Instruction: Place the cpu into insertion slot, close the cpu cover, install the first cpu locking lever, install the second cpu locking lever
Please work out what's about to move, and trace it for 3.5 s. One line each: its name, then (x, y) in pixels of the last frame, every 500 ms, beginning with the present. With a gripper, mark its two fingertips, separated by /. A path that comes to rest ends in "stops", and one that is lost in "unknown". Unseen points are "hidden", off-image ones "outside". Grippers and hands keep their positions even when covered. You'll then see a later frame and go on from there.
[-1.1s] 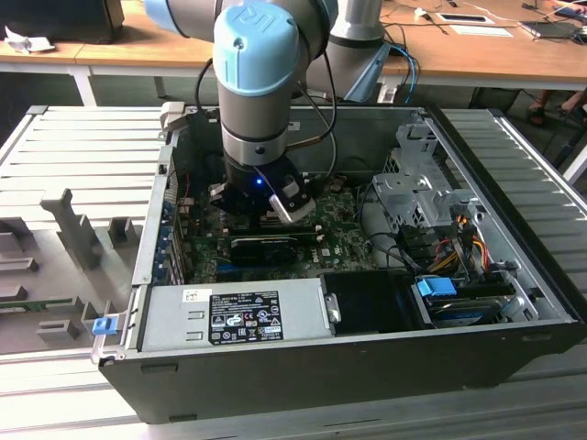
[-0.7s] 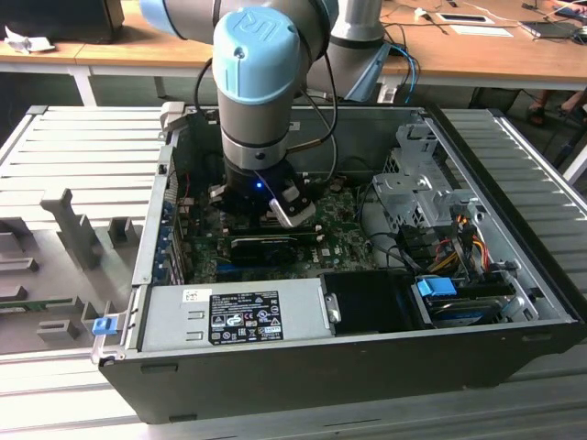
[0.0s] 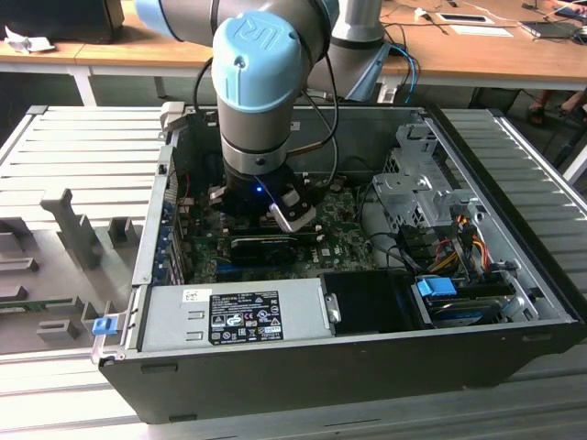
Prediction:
gripper: (255, 224)/(255, 224) (255, 225)/(255, 225) (255, 224)/(255, 224) (255, 225)/(255, 225) (255, 225)/(254, 225) (252, 225)/(252, 225) (252, 219)/(251, 219) (251, 212)/(251, 212)

